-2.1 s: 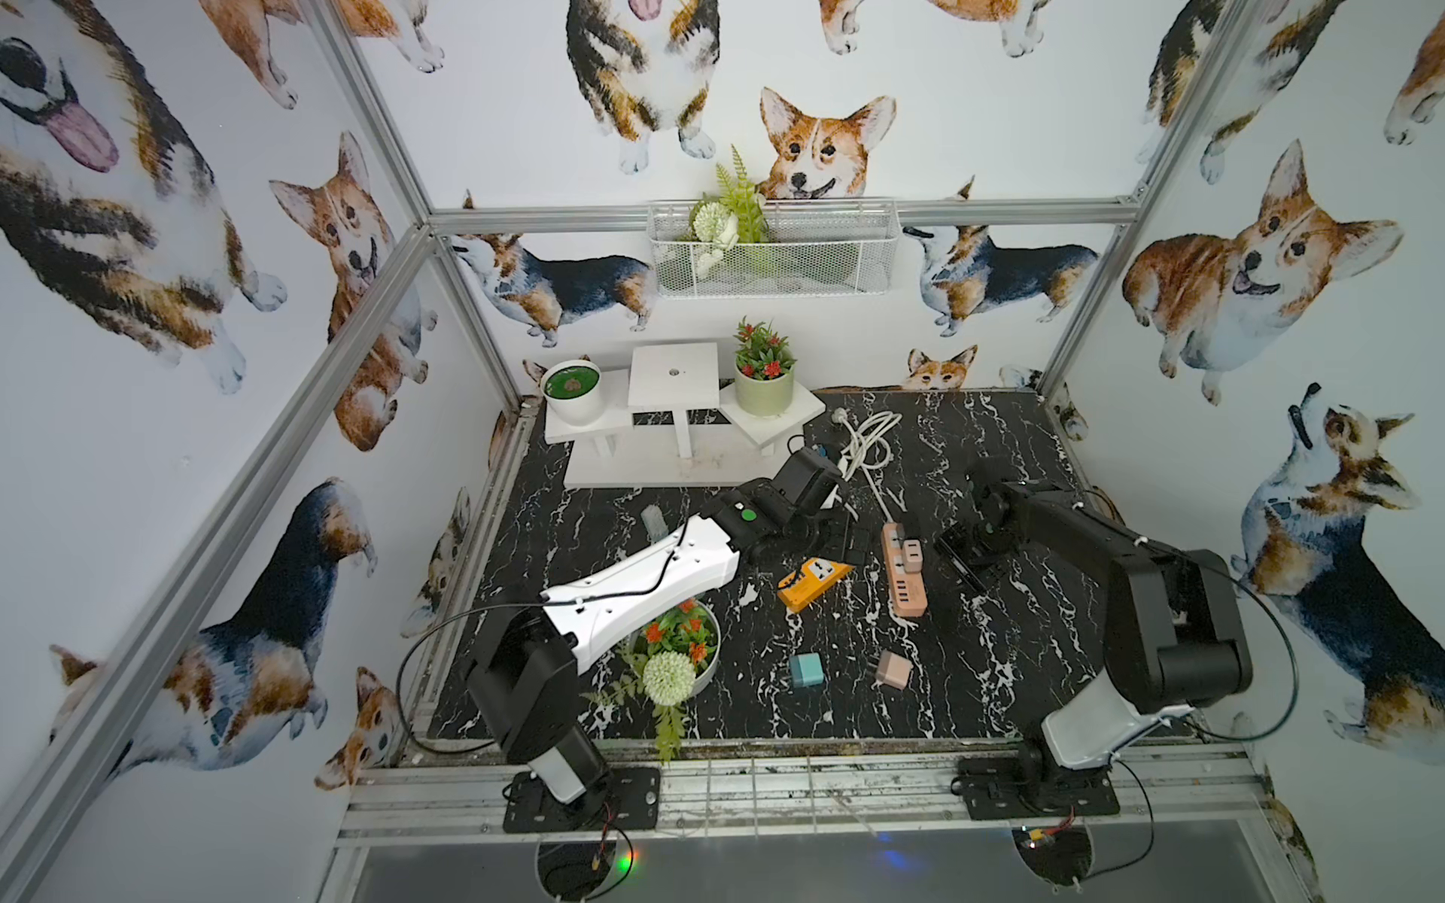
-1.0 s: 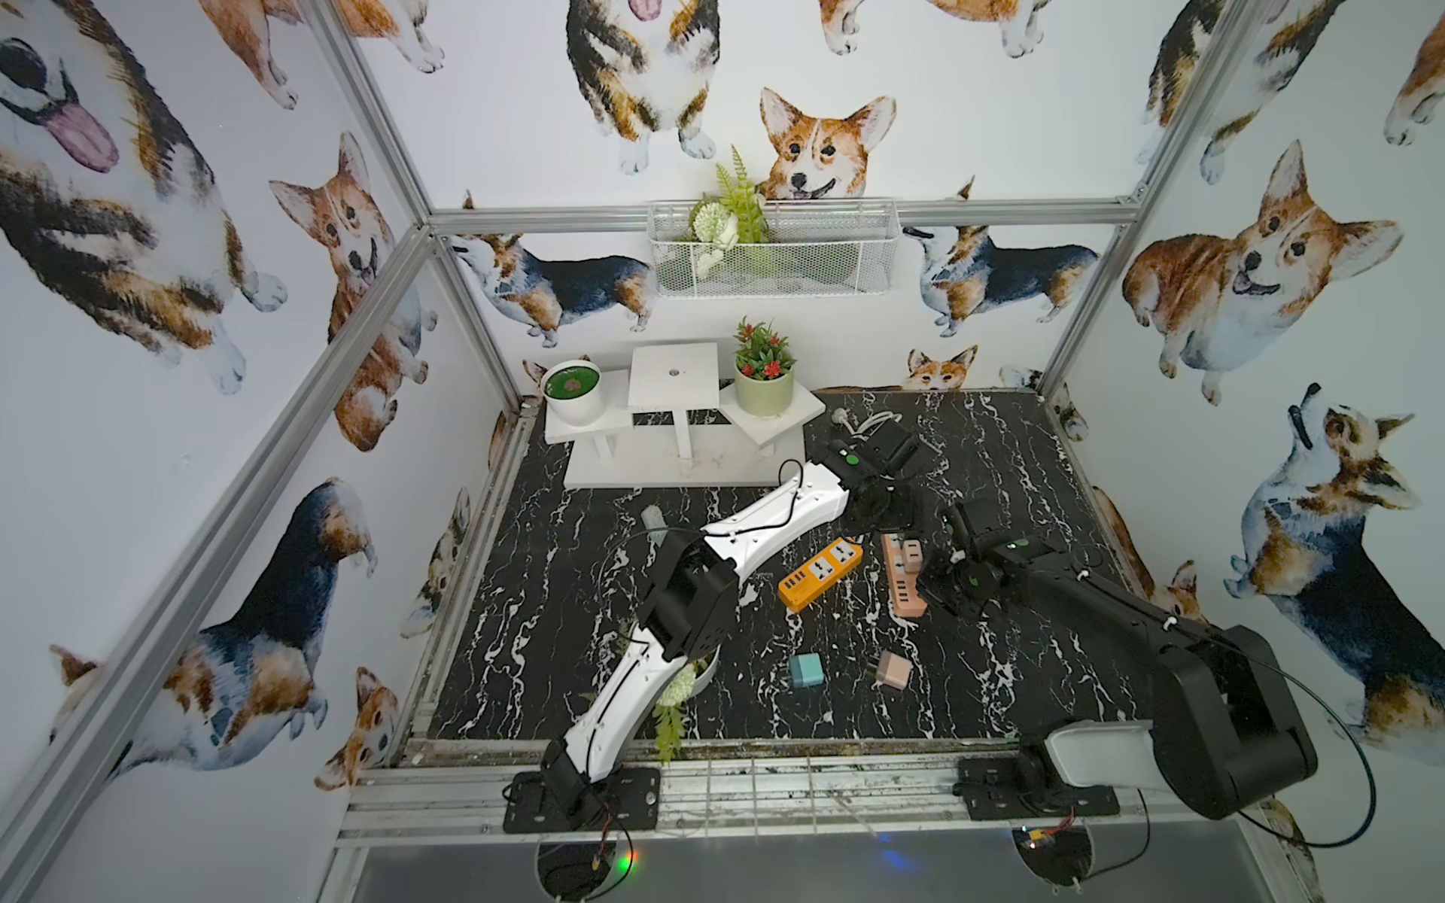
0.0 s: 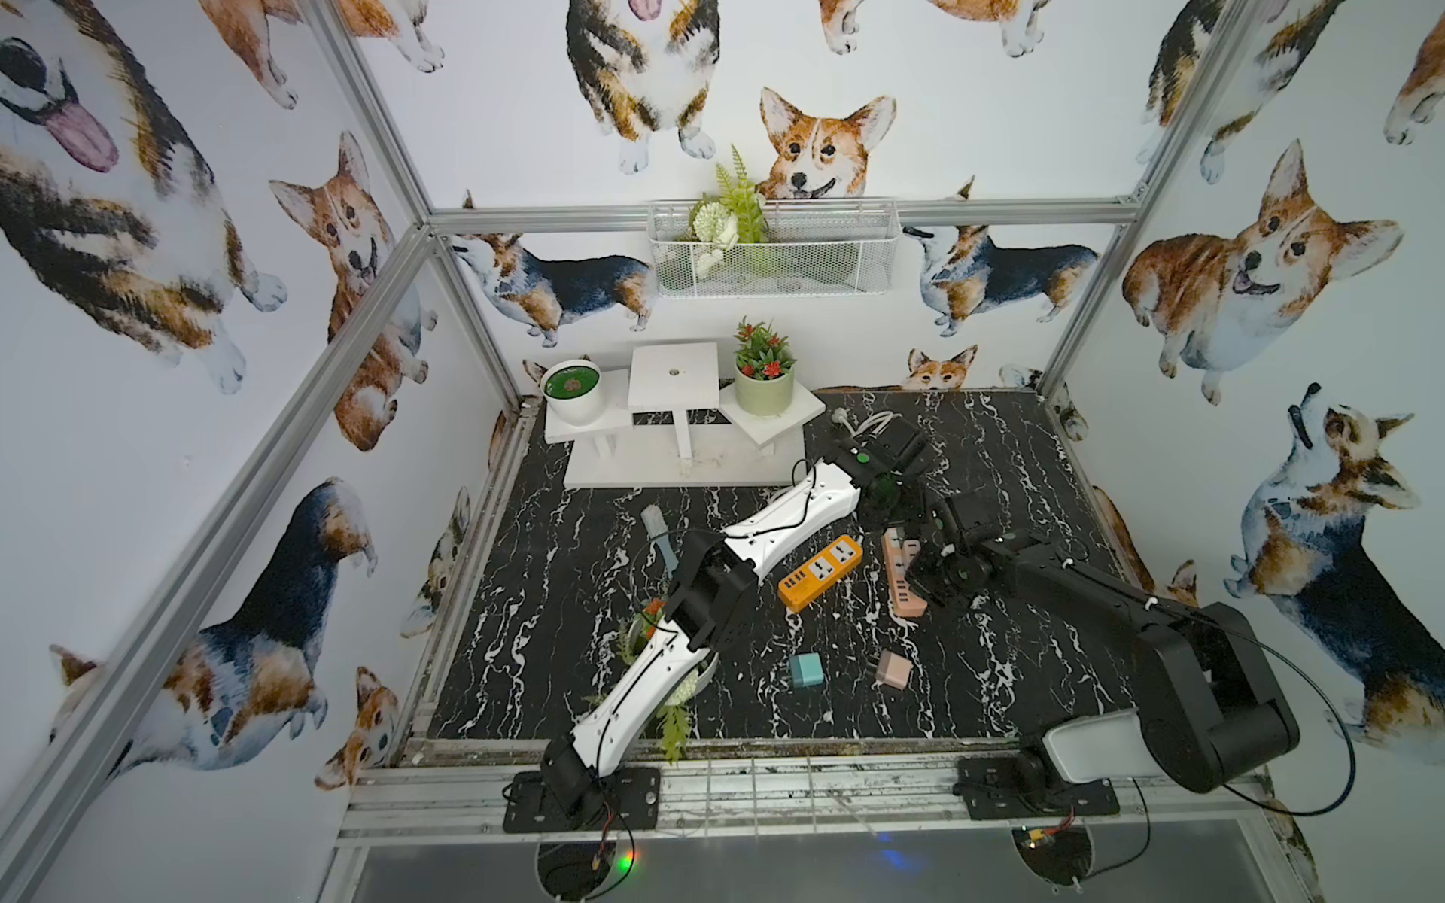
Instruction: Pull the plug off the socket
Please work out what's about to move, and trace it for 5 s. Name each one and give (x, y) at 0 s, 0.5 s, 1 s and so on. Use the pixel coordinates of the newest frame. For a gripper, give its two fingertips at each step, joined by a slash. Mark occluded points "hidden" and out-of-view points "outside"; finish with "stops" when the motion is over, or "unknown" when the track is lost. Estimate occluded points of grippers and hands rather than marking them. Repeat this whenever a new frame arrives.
pink cube plug: (912, 555) (912, 555) (912, 555) (910, 553) (901, 551) (895, 551) (883, 551) (881, 551) (879, 551) hidden hidden
pink power strip: (903, 571) (903, 571) (903, 571) (901, 571) (893, 569) (888, 569) (873, 567) stops
left gripper: (883, 526)/(914, 531) (887, 533)/(912, 533) (887, 535)/(912, 535) (885, 533)/(910, 533) (876, 531)/(901, 531) (870, 531)/(895, 531) (858, 531)/(887, 531) (852, 531)/(883, 531) (851, 529)/(883, 529) (846, 523)/(877, 525) (842, 513)/(876, 515)
right gripper: (910, 569)/(937, 612) (905, 567)/(932, 612) (904, 566)/(931, 611) (899, 564)/(926, 610) (891, 562)/(916, 604) (886, 562)/(913, 603) (883, 566)/(910, 606) (888, 572)/(915, 614) (881, 566)/(906, 609) (862, 563)/(885, 602) (850, 562)/(878, 600)

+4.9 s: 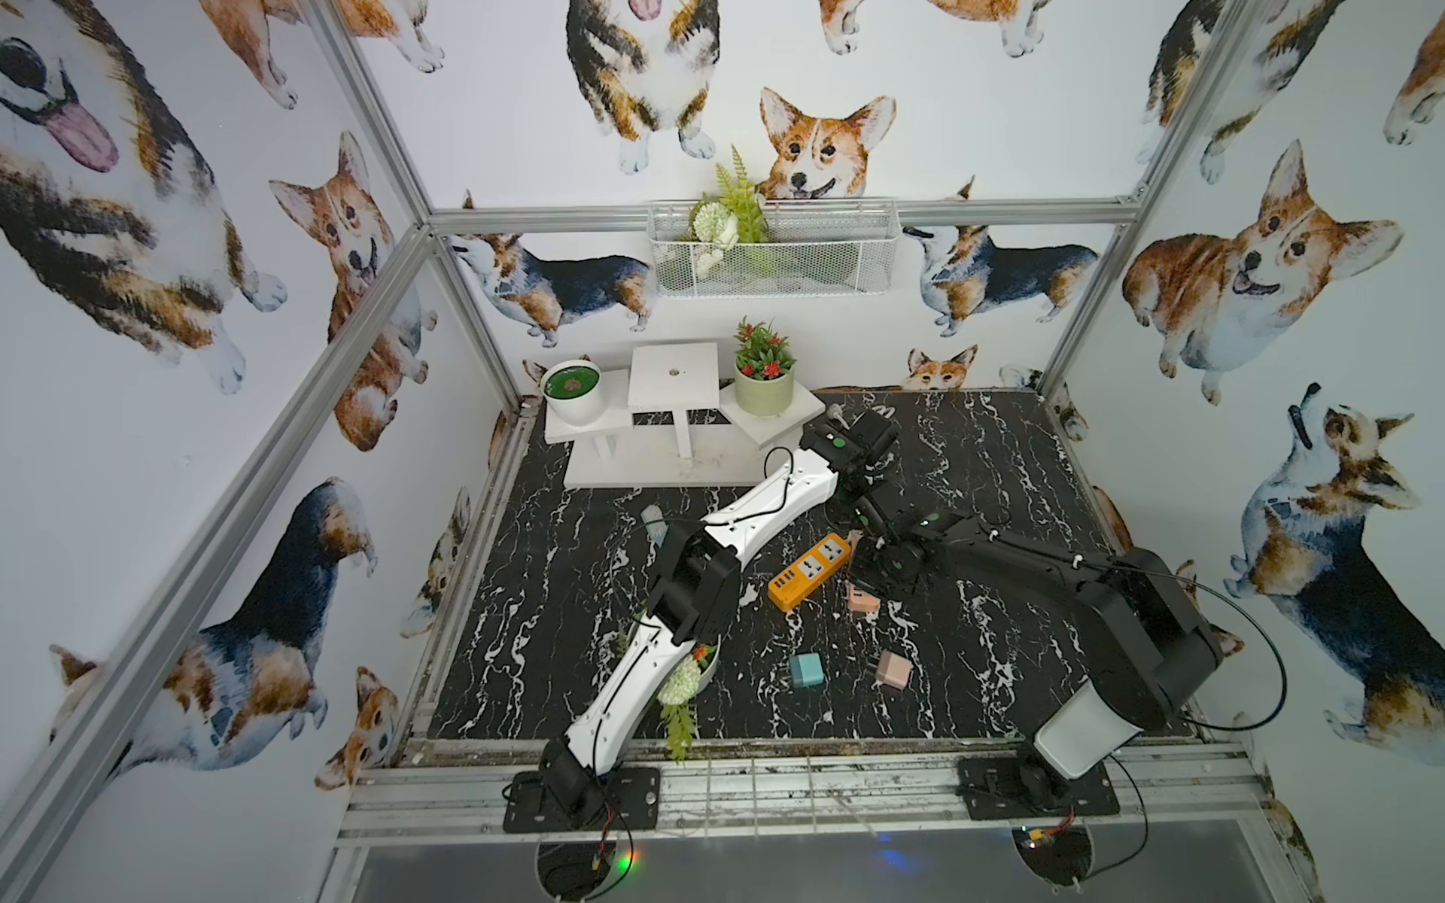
left gripper: (842, 515)/(876, 517) (840, 506)/(874, 508) (831, 497)/(865, 501) (784, 507)/(816, 507) (743, 536)/(774, 531) (720, 566)/(749, 557) (704, 564)/(731, 553) (809, 572)/(811, 581) (876, 573)/(858, 596) (875, 573)/(856, 595) (885, 568)/(858, 583)
right gripper: (851, 562)/(878, 600) (847, 562)/(876, 600) (847, 562)/(876, 600) (853, 549)/(880, 584) (860, 541)/(884, 575) (867, 540)/(887, 573) (871, 540)/(892, 573) (889, 529)/(920, 562) stops

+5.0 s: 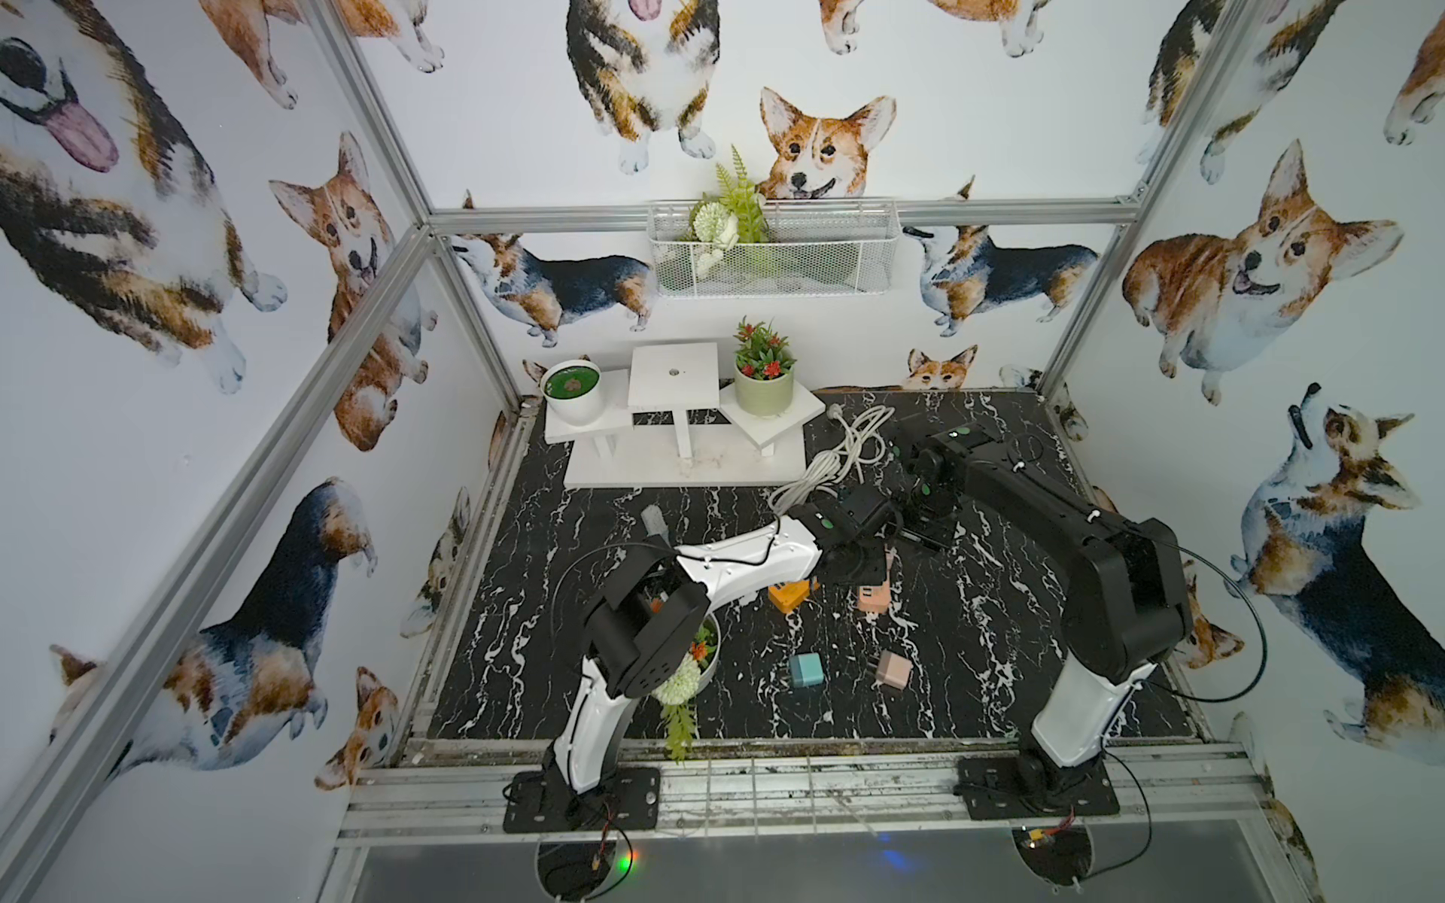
pink cube plug: hidden (885, 551) (887, 549) (892, 549) (894, 549) (896, 546) (899, 541) (900, 534) (909, 533) (939, 556) (943, 593)
right gripper: (887, 521)/(923, 555) (889, 521)/(925, 555) (883, 521)/(919, 553) (883, 534)/(911, 553) (883, 539)/(908, 553) (885, 537)/(908, 551) (888, 532)/(910, 546) (891, 525)/(911, 541) (903, 522)/(921, 540) (935, 545)/(950, 564) (944, 581)/(952, 602)

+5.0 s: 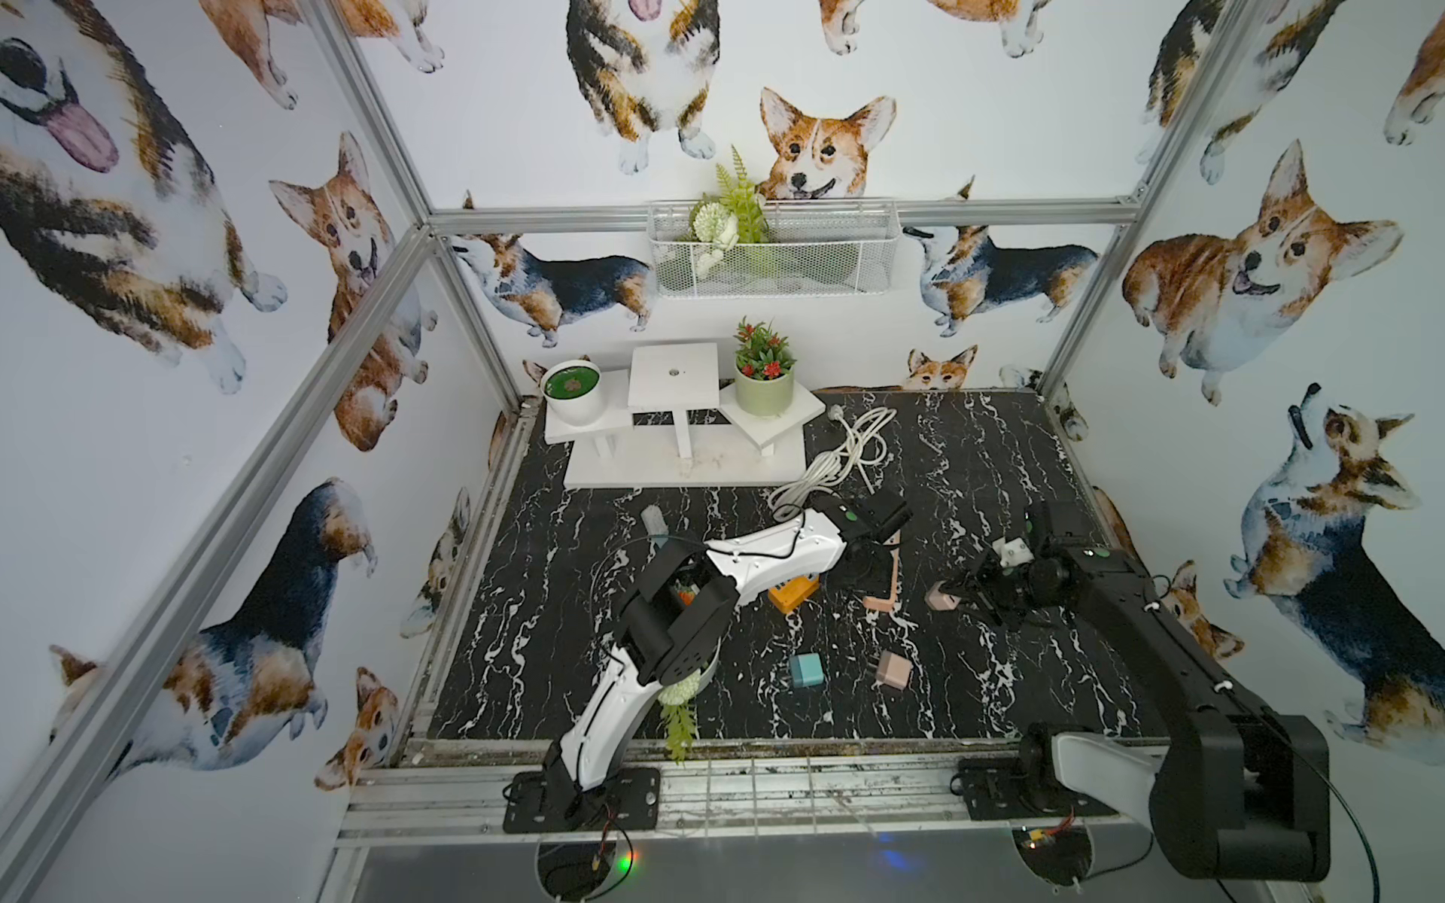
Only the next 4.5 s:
pink cube plug: (942, 596) (926, 621) stops
left gripper: (892, 582)/(863, 589) (896, 549)/(869, 560) (831, 501)/(831, 531) (763, 476)/(770, 515) (687, 470)/(706, 508) (615, 484)/(644, 514) (561, 543)/(613, 545) (555, 550)/(619, 547) (558, 545)/(629, 543) (558, 543)/(631, 541)
right gripper: (944, 585)/(951, 605) (930, 610)/(932, 632) (923, 607)/(921, 630) (923, 610)/(923, 632) (955, 586)/(959, 623) (1016, 503)/(1040, 533) (1007, 547)/(1060, 548) (992, 551)/(1052, 547) (980, 546)/(1041, 542) (975, 540)/(1036, 537)

